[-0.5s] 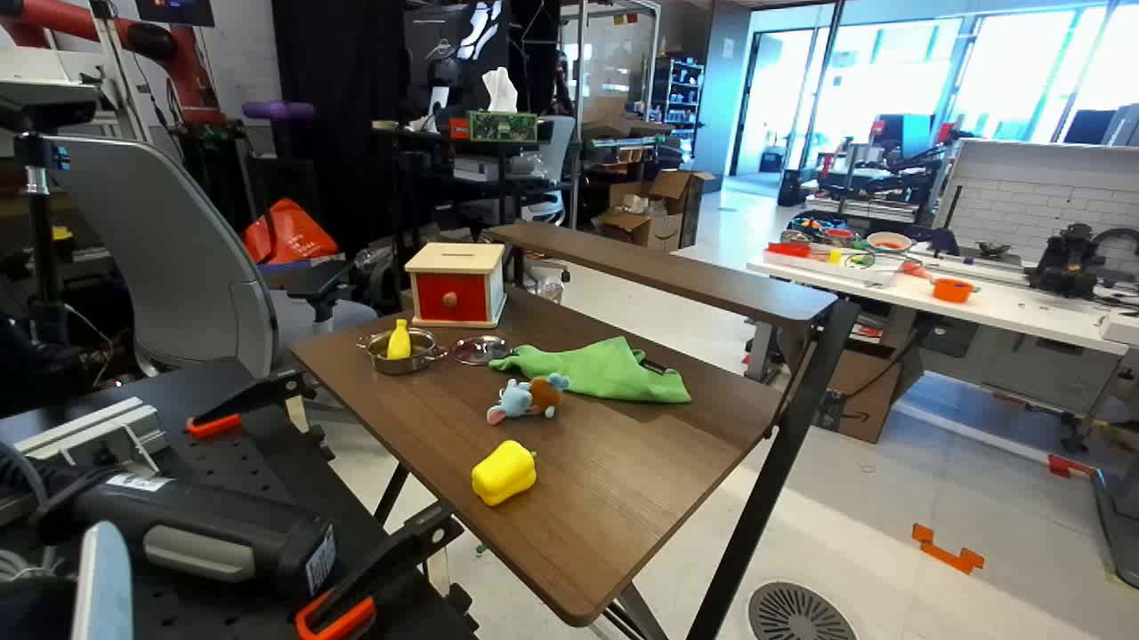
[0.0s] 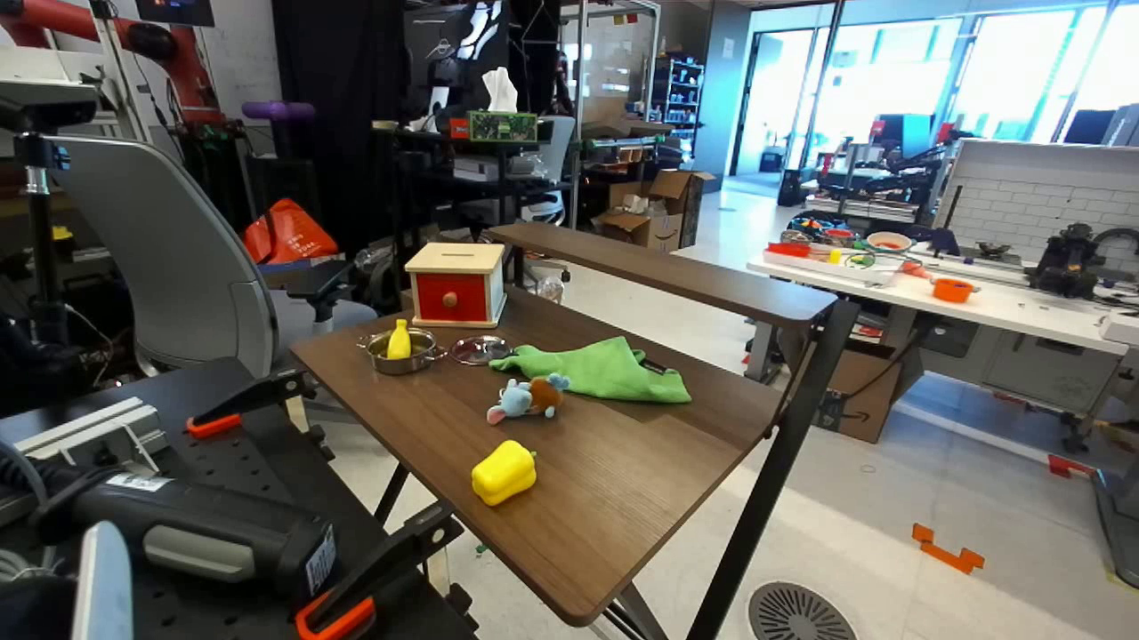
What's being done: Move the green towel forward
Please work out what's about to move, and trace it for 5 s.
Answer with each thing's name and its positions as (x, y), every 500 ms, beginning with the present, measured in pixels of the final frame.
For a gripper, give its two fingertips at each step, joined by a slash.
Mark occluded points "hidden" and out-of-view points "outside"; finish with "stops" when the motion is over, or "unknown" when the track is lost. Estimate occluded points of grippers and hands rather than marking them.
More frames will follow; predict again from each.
green towel: (600, 372) (600, 372) (600, 372) (600, 372) (600, 372) (600, 372) (601, 377) (612, 392) (623, 407) (625, 432) (612, 452)
blue and brown plush mouse: (527, 398) (527, 398) (527, 398) (527, 398) (527, 398) (527, 398) (527, 398) (527, 400) (527, 402) (513, 415) (488, 428)
gripper: outside (549, 49)/(474, 57) (600, 223)/(535, 216) (613, 278)/(557, 269) (612, 324)/(560, 312) (622, 350)/(570, 336) (628, 382)/(577, 367) (637, 395)/(584, 379) (653, 434)/(595, 416) (655, 459)/(593, 438) (640, 482)/(574, 458)

